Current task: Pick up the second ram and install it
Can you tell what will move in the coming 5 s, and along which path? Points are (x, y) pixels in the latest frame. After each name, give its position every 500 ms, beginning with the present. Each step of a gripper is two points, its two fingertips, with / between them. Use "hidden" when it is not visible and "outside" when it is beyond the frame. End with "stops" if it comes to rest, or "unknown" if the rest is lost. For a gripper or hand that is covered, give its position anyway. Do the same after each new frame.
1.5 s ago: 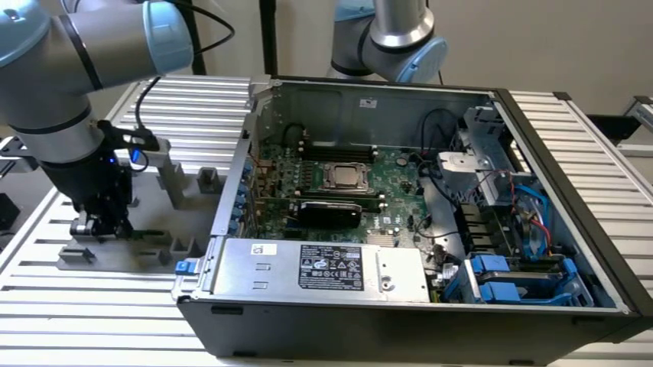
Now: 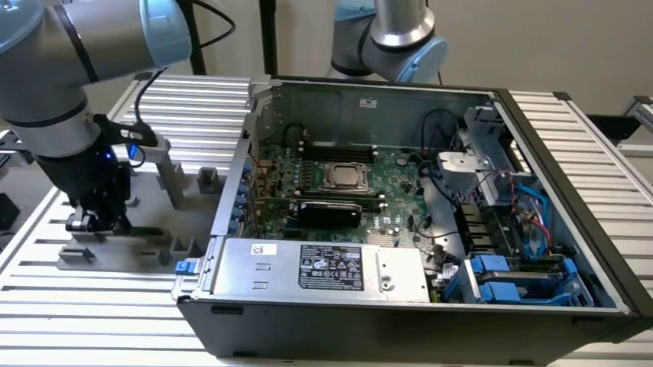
green RAM stick: (119, 232) (115, 225) (110, 217) (104, 207) (97, 196) (96, 184) (100, 174) (114, 165) (127, 156) (140, 147) (158, 142)
gripper: (124, 231)/(124, 231) (120, 224)/(120, 224) (114, 215)/(114, 215) (108, 206)/(108, 206) (102, 195)/(102, 195) (100, 184)/(100, 184) (106, 172)/(106, 172) (117, 160)/(117, 160) (130, 149)/(130, 149) (148, 145)/(148, 145) (167, 142)/(167, 142)

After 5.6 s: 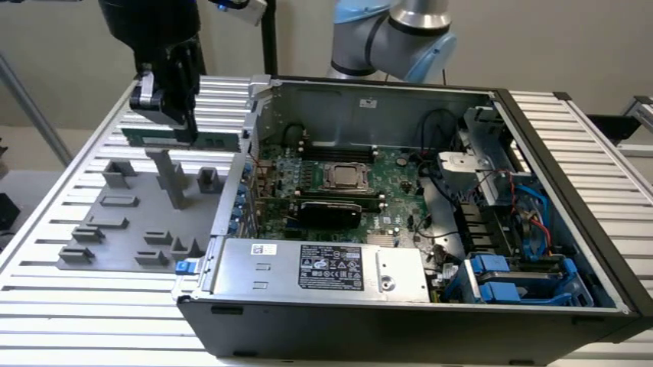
green RAM stick: (181, 140) (200, 139) (219, 138) (239, 138) (259, 139) (279, 139) (298, 142) (316, 145) (334, 146) (346, 146) (353, 143)
gripper: (190, 139)/(190, 139) (210, 139)/(210, 139) (229, 139)/(229, 139) (249, 139)/(249, 139) (268, 139)/(268, 139) (287, 140)/(287, 140) (306, 142)/(306, 142) (325, 146)/(325, 146) (342, 148)/(342, 148) (355, 146)/(355, 146) (359, 143)/(359, 143)

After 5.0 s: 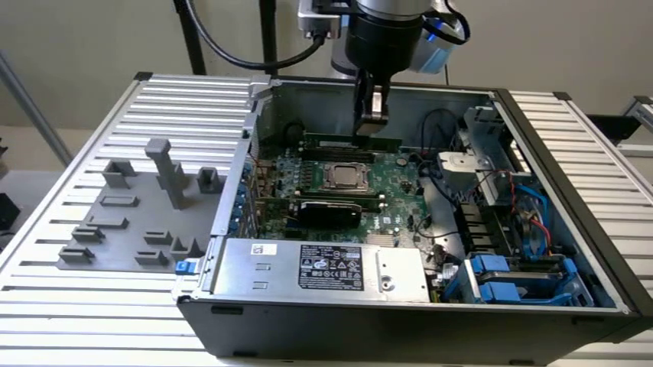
green RAM stick: (353, 143) (352, 141) (352, 140) (351, 142) (351, 142) (351, 142) (351, 143) (350, 144) (348, 148) (346, 153) (345, 157)
gripper: (359, 143)/(359, 143) (359, 140)/(359, 140) (358, 139)/(358, 139) (357, 142)/(357, 142) (357, 142)/(357, 142) (357, 142)/(357, 142) (357, 142)/(357, 142) (357, 143)/(357, 143) (355, 147)/(355, 147) (351, 152)/(351, 152) (348, 156)/(348, 156)

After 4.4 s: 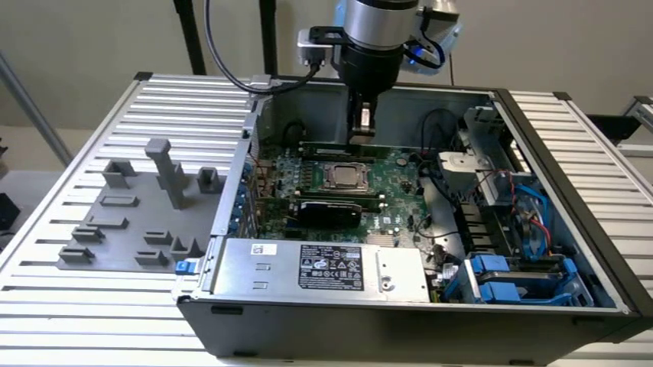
green RAM stick: (346, 152) (345, 156) (344, 160) (343, 165) (343, 169) (342, 172) (342, 175) (342, 179) (341, 182) stops
gripper: (352, 151)/(352, 151) (348, 155)/(348, 155) (346, 160)/(346, 160) (346, 164)/(346, 164) (346, 168)/(346, 168) (346, 171)/(346, 171) (346, 175)/(346, 175) (346, 178)/(346, 178) (346, 181)/(346, 181) stops

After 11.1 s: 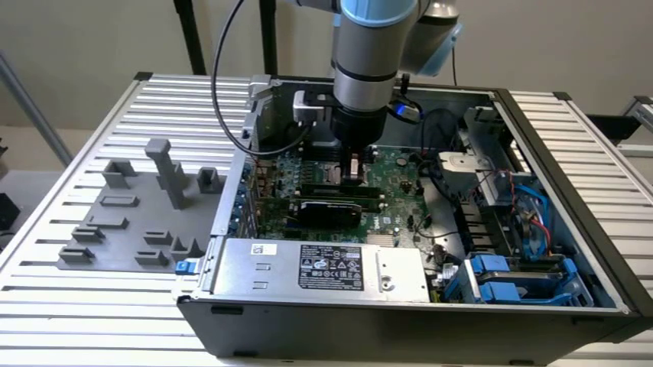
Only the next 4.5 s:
gripper: (346, 191)/(346, 191) (346, 191)/(346, 191) (346, 168)/(347, 206) (346, 166)/(348, 203) (346, 162)/(348, 199) (344, 184)/(344, 184) stops

